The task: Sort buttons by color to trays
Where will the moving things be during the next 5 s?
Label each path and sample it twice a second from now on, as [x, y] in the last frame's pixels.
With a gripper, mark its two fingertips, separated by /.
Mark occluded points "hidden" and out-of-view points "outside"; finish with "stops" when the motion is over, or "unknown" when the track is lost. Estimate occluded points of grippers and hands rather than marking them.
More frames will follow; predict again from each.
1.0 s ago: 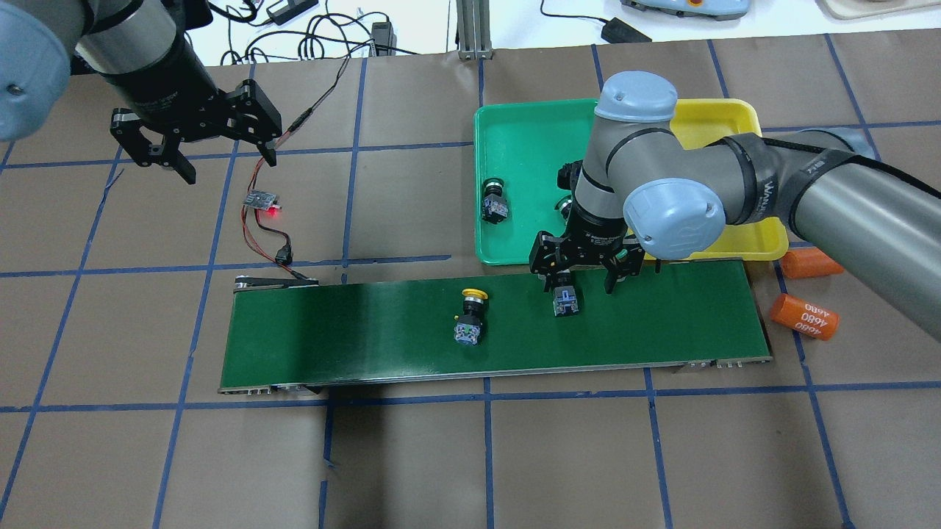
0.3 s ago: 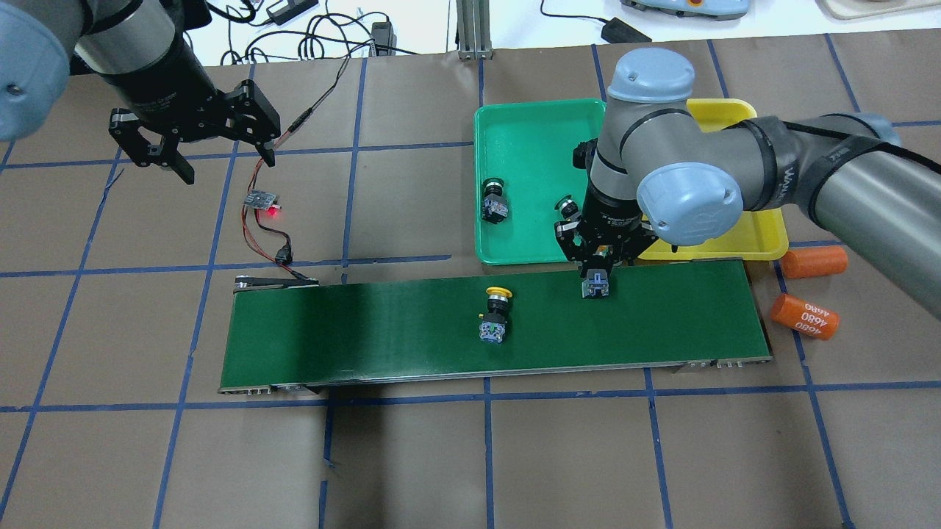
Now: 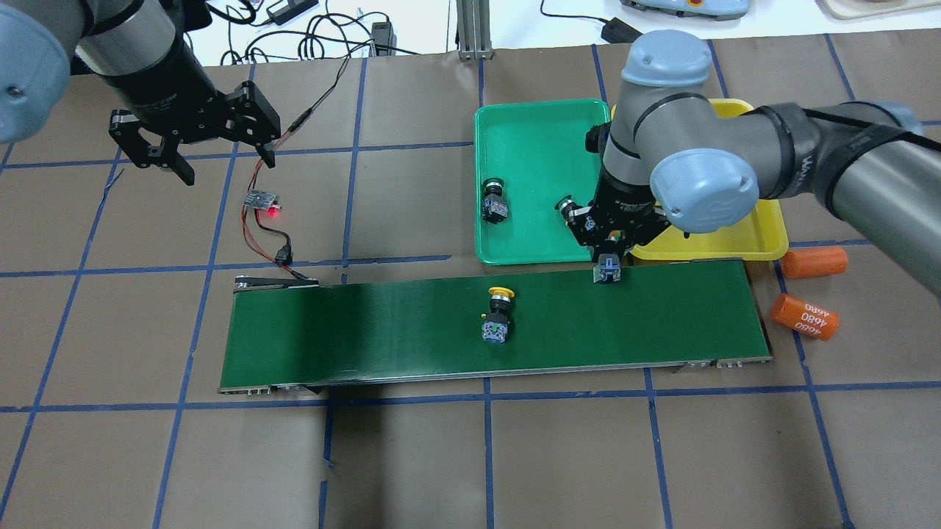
yellow-capped push button: [609, 262] [691, 166] [706, 157] [704, 157] [703, 157] hidden [703, 157] stops
yellow-capped push button: [497, 314] [515, 314] [524, 313] [536, 312] [549, 312] [563, 311] [575, 310] [584, 306] [593, 301] [631, 212] [661, 157]
robot's right gripper: [614, 235]/[635, 235] [684, 161]/[702, 162] [702, 142]/[749, 147] [672, 152]/[737, 160] [587, 226]/[651, 239] [557, 261]/[617, 276] [556, 289]/[614, 304] [561, 312]/[613, 325] [577, 306]/[603, 313] [610, 215]/[637, 221] [654, 147]/[679, 150]

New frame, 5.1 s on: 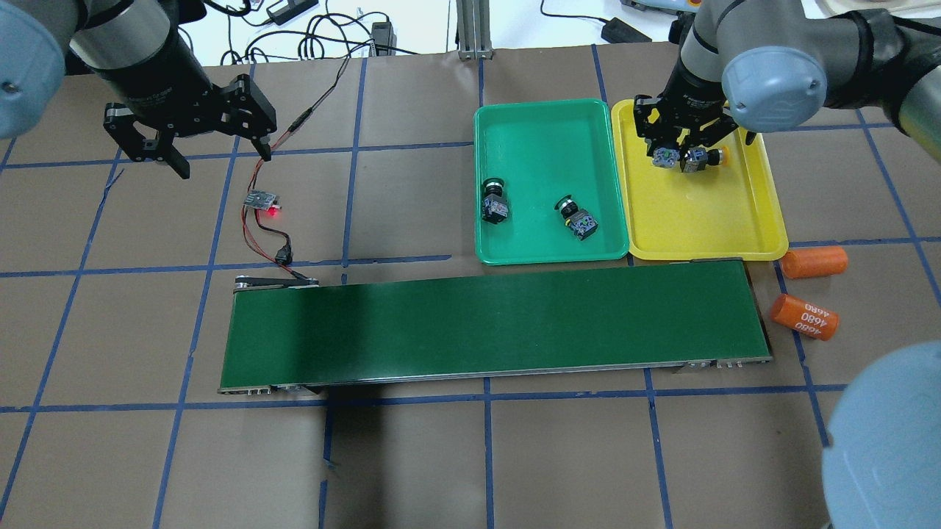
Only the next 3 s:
yellow-capped push button: [666, 150] [650, 165] [648, 166] [648, 166] hidden hidden [648, 166]
robot's right gripper: [652, 147]/[676, 150] [645, 145]/[688, 150] [671, 137]/[741, 145] [657, 187]/[736, 192] [649, 199]/[729, 202] [670, 194]/[751, 198] [677, 193]/[759, 199]

